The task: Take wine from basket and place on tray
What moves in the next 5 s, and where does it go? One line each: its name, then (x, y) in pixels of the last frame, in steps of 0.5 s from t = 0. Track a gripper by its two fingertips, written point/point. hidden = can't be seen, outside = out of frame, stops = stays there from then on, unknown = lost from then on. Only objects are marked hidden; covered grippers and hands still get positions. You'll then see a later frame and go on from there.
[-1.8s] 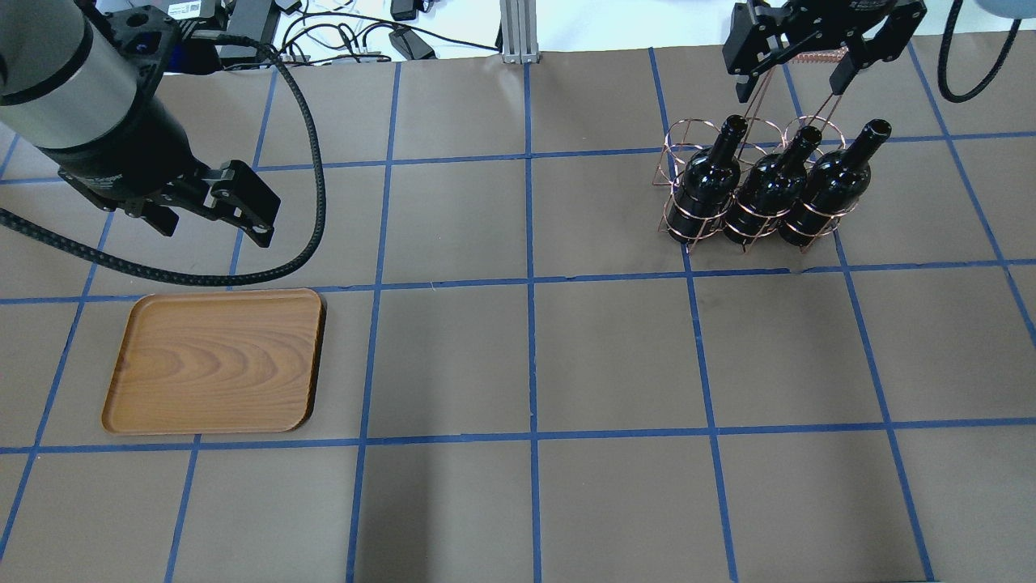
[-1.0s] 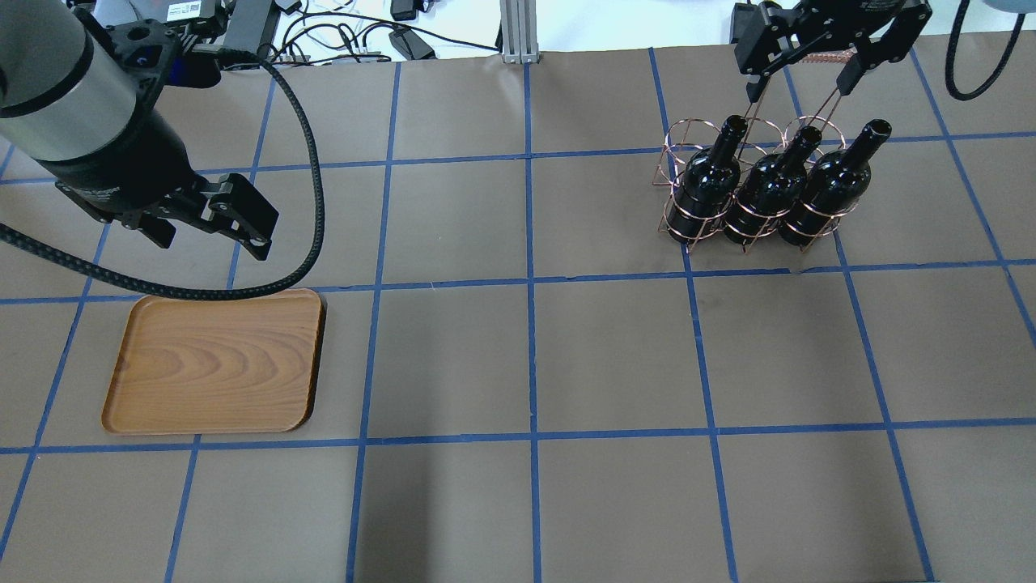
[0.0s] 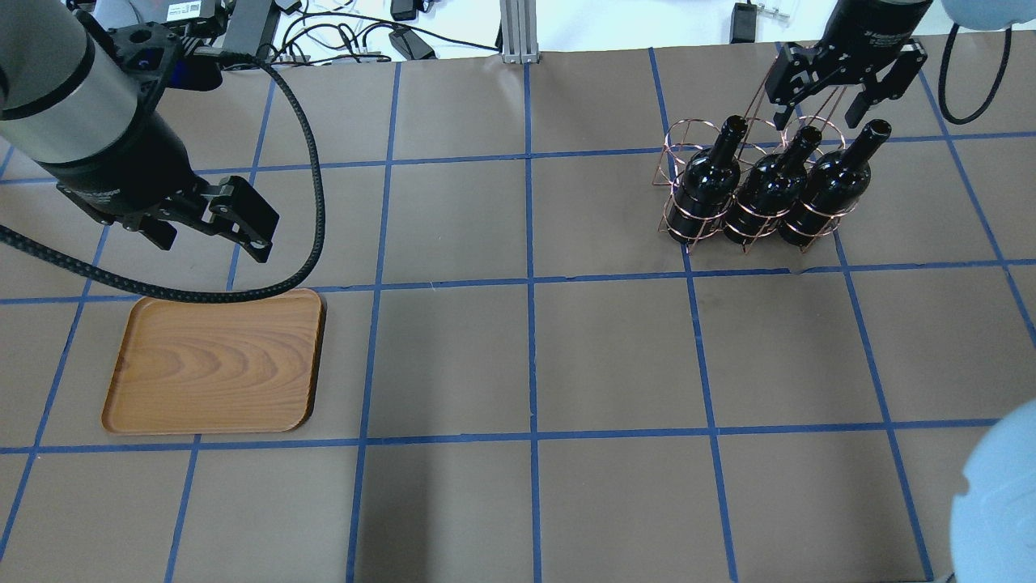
dark wine bottle: (771, 188) (771, 188) (771, 188) (774, 183) (792, 158) (804, 155) (718, 218) (579, 263) (476, 293) (418, 320) (388, 345)
robot's left gripper: (172, 241)/(261, 253) (172, 242)/(261, 254) (172, 242)/(261, 254) (173, 243)/(261, 254) (167, 242)/(256, 254) (157, 238)/(248, 250) (121, 235)/(215, 247) (61, 229)/(156, 242) outside/(80, 243) stops
robot's right gripper: (781, 123)/(849, 121) (750, 145)/(813, 139) (774, 150)/(826, 141) (788, 151)/(813, 147) (816, 103)/(844, 99) (848, 98)/(881, 94) (728, 167)/(759, 166) (564, 222)/(594, 224) (449, 262)/(477, 265) (387, 283)/(413, 288) (356, 316)/(383, 322)

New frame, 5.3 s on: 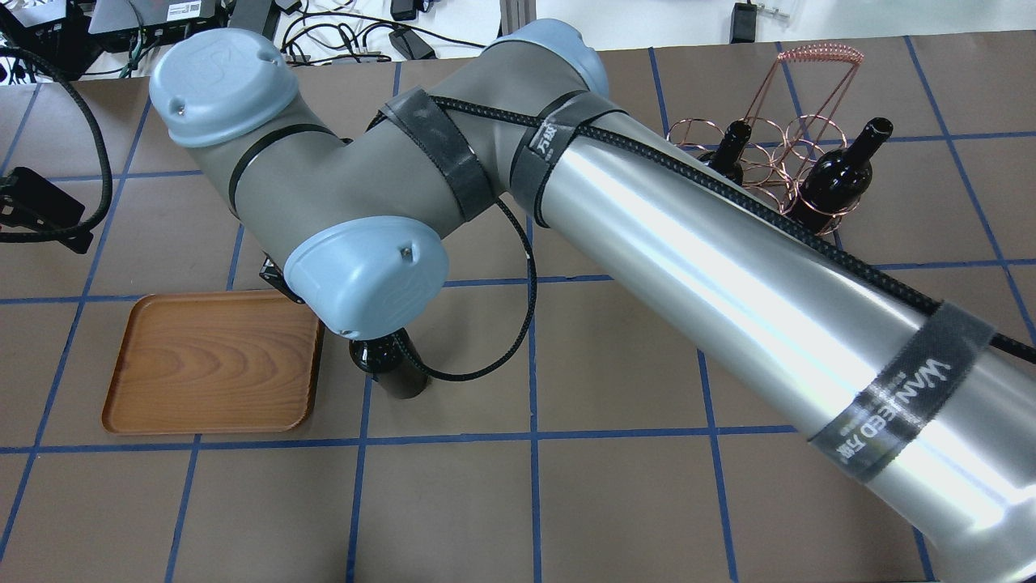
robot's left gripper: outside/(79, 244) (1, 238)/(87, 245) (35, 240)/(120, 242) (185, 237)/(272, 238) (302, 264)/(383, 269) (326, 305)/(400, 318) (329, 314)/(387, 327) (333, 316)/(384, 327) (344, 324)/(375, 330) stops
robot's right gripper: (344, 316)/(381, 323) (351, 248)/(433, 262) (532, 135)/(618, 143) (674, 108)/(762, 111) (679, 115)/(765, 115) (679, 115)/(764, 110) (689, 113)/(775, 105) stops

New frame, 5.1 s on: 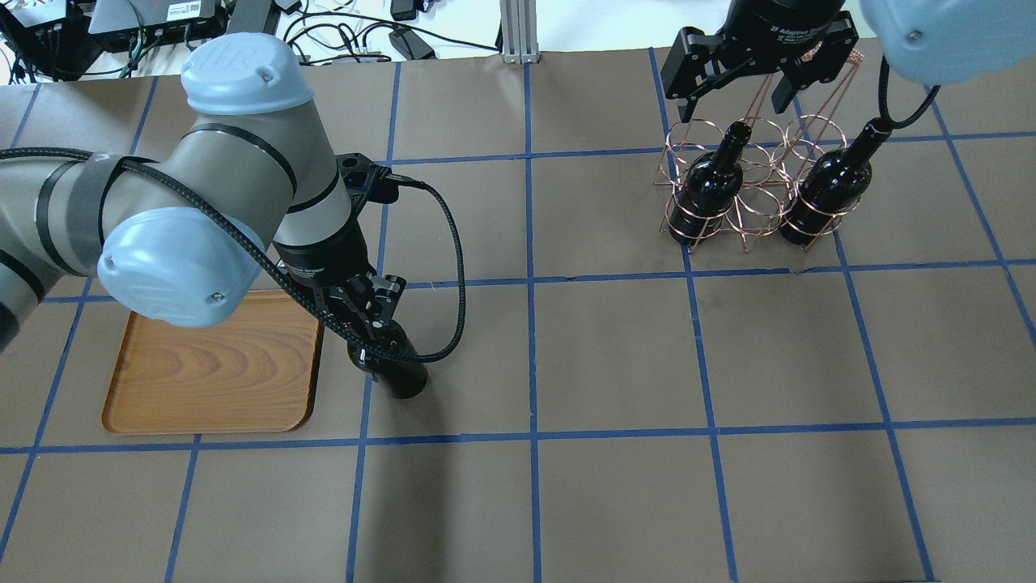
dark wine bottle: (387, 353) (387, 352) (373, 332) (302, 293) (231, 279) (209, 301) (187, 323) (183, 334) (181, 343) (180, 348) (179, 352)
robot's left gripper: (343, 325)/(375, 332) (348, 327)/(373, 332) (340, 309)/(366, 314) (267, 250)/(294, 256) (146, 243)/(171, 248) (124, 278)/(148, 282) (120, 291)/(144, 295) (122, 296)/(145, 300) (117, 306)/(140, 310) (114, 309)/(137, 313) (106, 306)/(142, 312)

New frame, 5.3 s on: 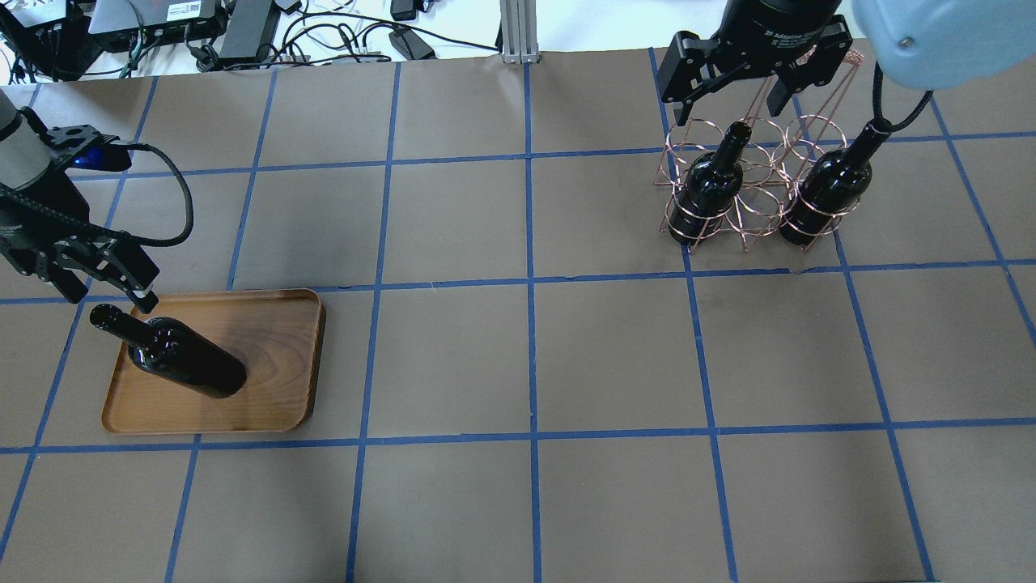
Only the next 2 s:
robot's left gripper: (81, 300)/(144, 308) (103, 277)/(186, 274) (196, 232)/(282, 238) (216, 228)/(303, 236) (216, 228)/(302, 236)

